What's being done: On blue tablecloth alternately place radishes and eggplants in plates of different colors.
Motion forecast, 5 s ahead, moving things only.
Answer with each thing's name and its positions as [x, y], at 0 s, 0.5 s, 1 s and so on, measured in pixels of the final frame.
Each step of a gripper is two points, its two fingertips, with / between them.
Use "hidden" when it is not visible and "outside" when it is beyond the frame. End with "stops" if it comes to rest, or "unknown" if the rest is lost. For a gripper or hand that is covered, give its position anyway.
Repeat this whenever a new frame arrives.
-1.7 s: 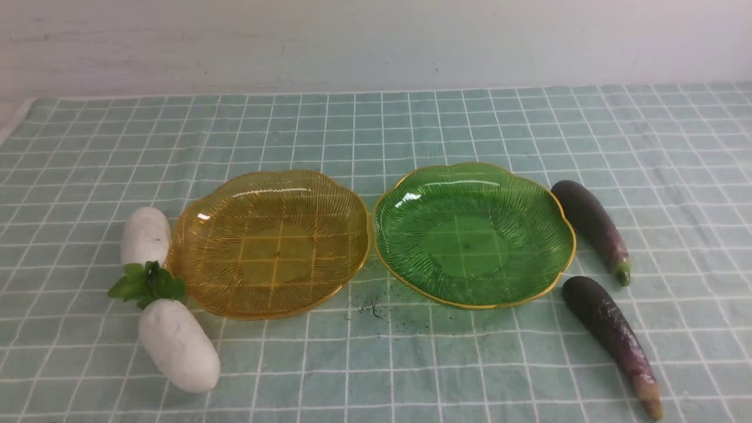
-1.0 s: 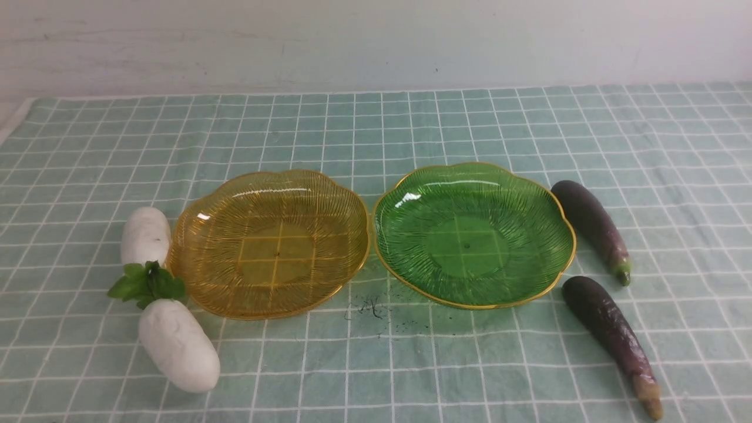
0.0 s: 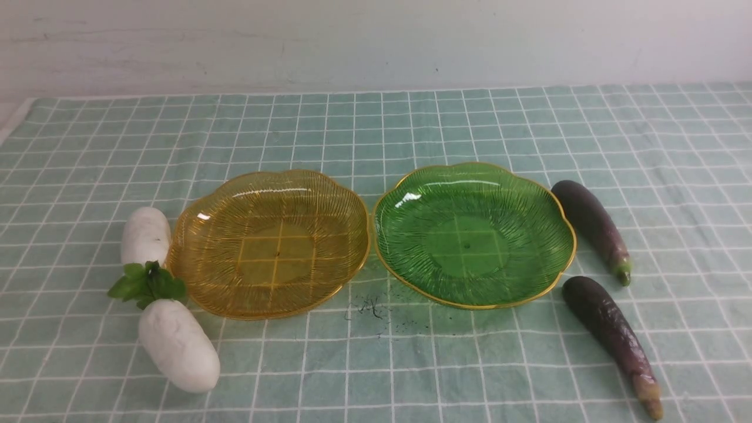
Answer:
purple eggplant with tan stem: [611, 337] [611, 337] [611, 337] [611, 337] [611, 337] [643, 335] [560, 235] [497, 247] [484, 255] [480, 254] [472, 256]
purple eggplant with green stem: [593, 226] [593, 226] [593, 226] [593, 226] [593, 226] [593, 226] [593, 226] [593, 226] [594, 225] [595, 225] [587, 185]
robot's left gripper: outside [124, 421]/[124, 421] [155, 421]/[155, 421] outside outside stops
robot's right gripper: outside outside outside [659, 338]/[681, 334] [604, 336]/[640, 324] [623, 363]/[648, 353] [551, 228]/[577, 221] [497, 239]/[538, 228] [599, 192]/[651, 185] [599, 274]/[643, 268] [640, 230]/[659, 228]

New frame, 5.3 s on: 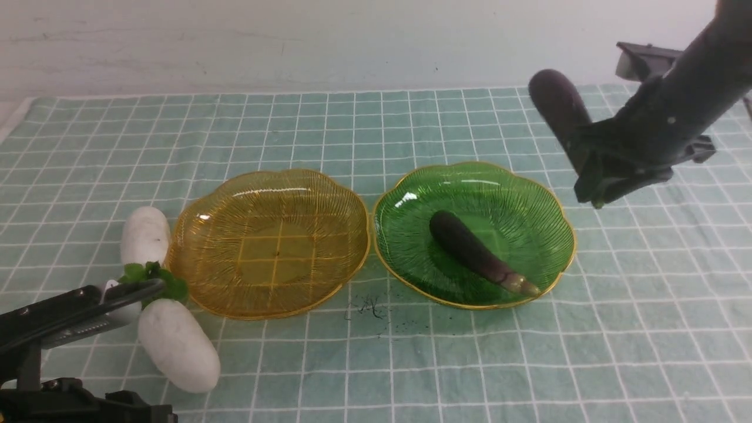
purple eggplant with tan stem: [476, 251] [456, 255] [448, 260] stops
purple eggplant with green stem: [569, 129] [518, 221] [476, 231] [481, 228] stops
white radish with green leaves: [175, 338] [175, 338] [175, 338] [175, 338] [175, 340] [152, 370] [184, 244] [276, 236] [286, 258] stops
robot's left gripper: outside outside [96, 379]/[139, 368] [127, 368]/[175, 346] [156, 356]/[198, 333] [127, 381]/[171, 366] [150, 240]/[197, 236] [255, 236]/[293, 235] [166, 161]/[221, 161] [97, 195]/[149, 186] [127, 237]/[163, 231]
robot's right gripper: [577, 197]/[595, 198] [528, 270]/[570, 260] [555, 201]/[610, 193] [672, 346]/[730, 329] [682, 365]/[741, 347] stops

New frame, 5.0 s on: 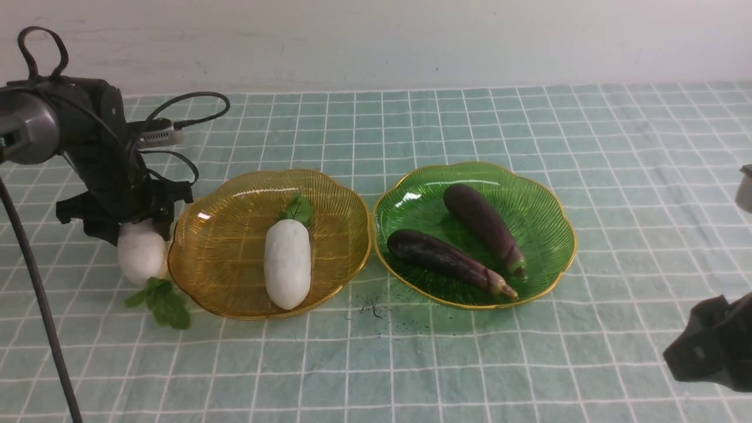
white radish with green leaves: [146, 260] [110, 175] [230, 246] [240, 268] stops
robot's left gripper: [127, 237]/[163, 231] [88, 144]/[131, 141] [232, 225]/[267, 225] [231, 224]/[275, 224] [239, 190]/[273, 190] [238, 117]/[238, 117] [245, 90]/[245, 90] [219, 92]/[219, 92] [119, 244]/[119, 244] [83, 264]/[83, 264] [81, 278]/[81, 278]
robot's right gripper: [681, 364]/[739, 345] [678, 361]/[736, 342] [718, 351]/[745, 341] outside outside outside outside outside stops

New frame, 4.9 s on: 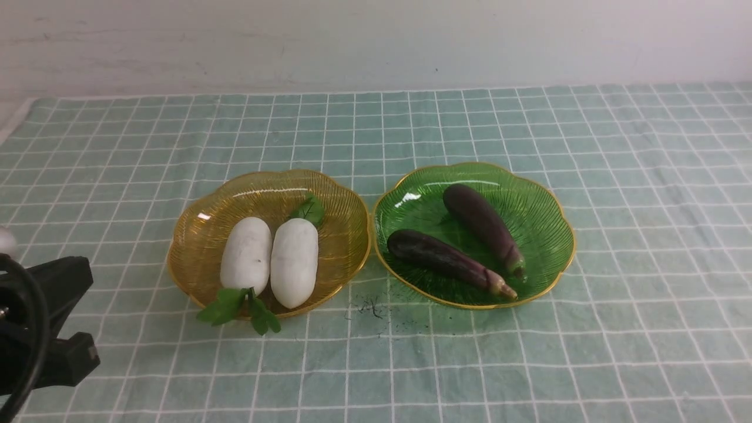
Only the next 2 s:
robot's left gripper: [82, 269]/[82, 269] [67, 300]/[67, 300] [20, 354]/[20, 354] outside outside

